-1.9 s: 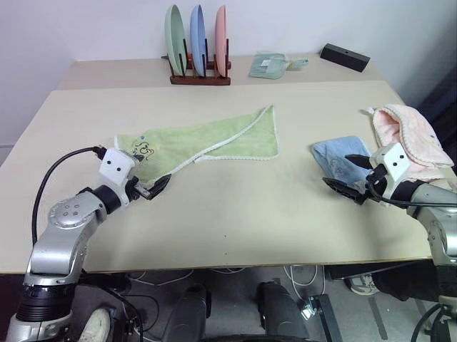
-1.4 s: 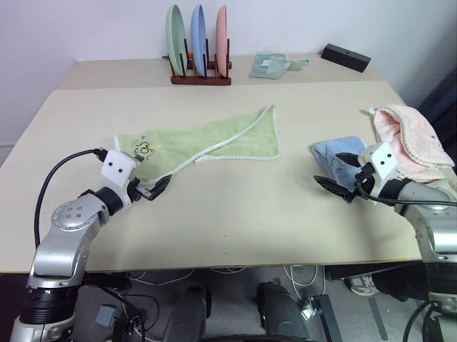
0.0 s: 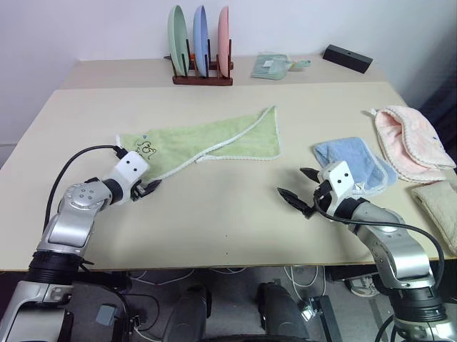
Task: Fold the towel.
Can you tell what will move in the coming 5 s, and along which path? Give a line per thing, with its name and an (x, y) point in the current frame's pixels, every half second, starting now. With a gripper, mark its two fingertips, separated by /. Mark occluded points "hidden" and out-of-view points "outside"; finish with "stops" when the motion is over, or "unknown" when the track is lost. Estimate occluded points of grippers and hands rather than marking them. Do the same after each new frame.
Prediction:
green towel: (200, 145) (201, 149) (200, 171) (198, 170) (198, 169) (209, 160) (218, 161) (219, 162) (220, 163) (224, 74) (213, 133)
left gripper: (134, 163)/(162, 180) (159, 180)/(163, 183) (179, 222)/(183, 227) (150, 213)/(154, 217) (140, 208)/(143, 212) (141, 191)/(144, 194) (145, 183)/(150, 186) (151, 185)/(156, 188) (156, 187)/(161, 190) (107, 26)/(111, 29) (117, 144)/(121, 147)
right gripper: (299, 169)/(277, 188) (301, 165)/(278, 185) (303, 142)/(281, 166) (292, 131)/(280, 158) (276, 137)/(274, 151) (284, 142)/(287, 147) (296, 163)/(298, 167) (298, 164)/(301, 169) (300, 166)/(303, 170) (343, 21)/(343, 28) (303, 138)/(303, 143)

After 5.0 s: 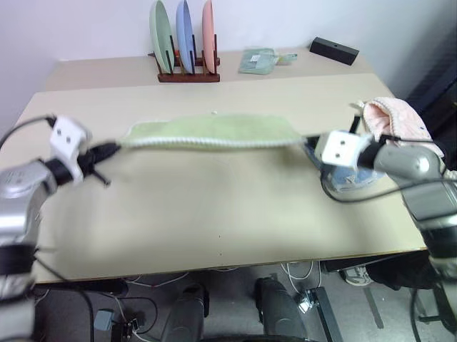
green towel: (213, 133) (220, 180) (220, 173) (219, 172) (219, 170) (219, 170) (219, 170) (218, 170) (230, 171) (217, 173) (213, 174)
left gripper: (117, 144)/(121, 147) (123, 206)/(128, 210) (133, 163)/(138, 167) (140, 160)/(146, 165) (106, 133)/(130, 142) (140, 142)/(161, 156) (224, 171)/(236, 195) (221, 185)/(233, 208) (218, 181)/(229, 204) (178, 174)/(192, 193) (167, 177)/(182, 195)
right gripper: (303, 138)/(303, 143) (328, 192)/(328, 197) (304, 148)/(304, 152) (299, 150)/(299, 155) (327, 118)/(315, 138) (315, 177)/(296, 188) (299, 176)/(300, 183) (303, 172)/(304, 177) (313, 147)/(315, 152) (245, 162)/(244, 166) (230, 165)/(218, 179)

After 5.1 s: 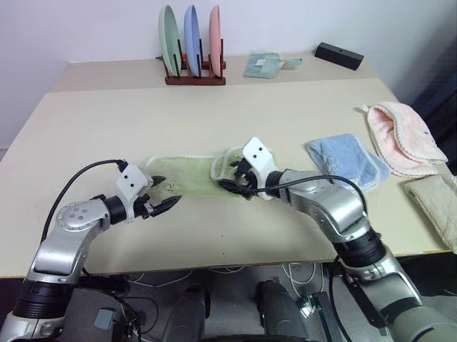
green towel: (213, 174) (211, 174) (211, 174) (212, 174) (217, 174) (185, 162) (196, 167) (197, 169) (197, 170) (194, 171) (191, 172)
left gripper: (166, 178)/(181, 196) (169, 180)/(184, 197) (158, 191)/(176, 206) (139, 198)/(162, 191) (157, 170)/(161, 168) (115, 148)/(119, 145) (198, 168)/(202, 167) (189, 167)/(205, 180) (176, 162)/(192, 172) (179, 162)/(186, 165) (143, 157)/(164, 155)
right gripper: (231, 164)/(216, 181) (251, 144)/(249, 148) (237, 168)/(235, 172) (241, 125)/(223, 157) (231, 158)/(217, 192) (239, 168)/(224, 201) (244, 172)/(230, 204) (246, 172)/(231, 202) (235, 174)/(226, 189) (209, 173)/(207, 177) (228, 148)/(211, 176)

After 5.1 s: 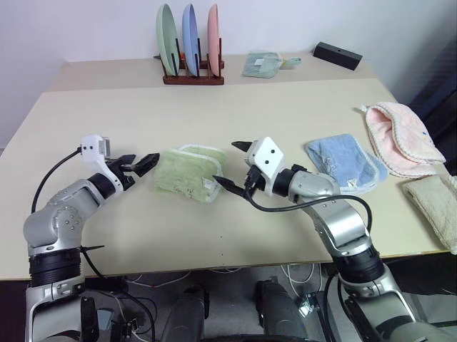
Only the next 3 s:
green towel: (190, 172) (198, 172) (158, 146) (116, 132) (92, 144) (69, 156) (62, 160)
left gripper: (136, 155)/(160, 153) (179, 173)/(192, 165) (141, 148)/(148, 144) (115, 131)/(121, 130) (127, 134)/(143, 138) (140, 137)/(165, 147) (156, 140)/(183, 155)
right gripper: (231, 143)/(212, 175) (232, 165)/(219, 202) (236, 164)/(223, 200) (247, 161)/(232, 195) (267, 153)/(248, 183) (287, 146)/(265, 171) (311, 157)/(286, 178)

